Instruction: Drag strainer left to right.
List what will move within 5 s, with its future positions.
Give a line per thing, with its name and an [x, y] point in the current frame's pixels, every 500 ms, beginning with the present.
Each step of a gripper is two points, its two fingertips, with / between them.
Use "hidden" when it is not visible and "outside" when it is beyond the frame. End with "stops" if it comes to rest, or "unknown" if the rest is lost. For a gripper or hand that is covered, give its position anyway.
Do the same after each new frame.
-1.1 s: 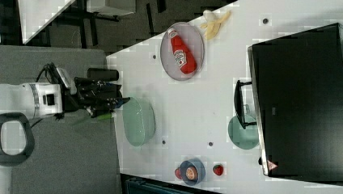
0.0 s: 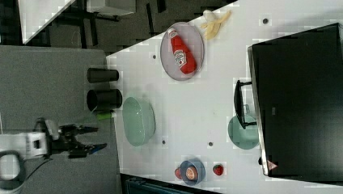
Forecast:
green oval strainer: [138, 121] [138, 121] [138, 121] [140, 121] [144, 122] [150, 121] [156, 120] [169, 117] [182, 114] [193, 111] [198, 109]
black robot gripper: [98, 129]/[107, 145] [114, 126]/[120, 142] [130, 122]/[133, 140] [142, 118]/[145, 137] [151, 114]/[156, 133] [157, 113]/[162, 132] [162, 112]/[168, 132] [176, 109]/[182, 131] [190, 106]/[195, 130] [202, 104]/[208, 129] [209, 101]/[215, 126]

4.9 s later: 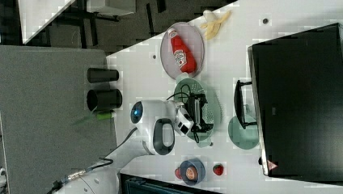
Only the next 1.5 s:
black robot gripper: [207, 102]/[213, 126] [195, 104]/[202, 130] [149, 113]/[159, 139] [103, 122]/[116, 149]

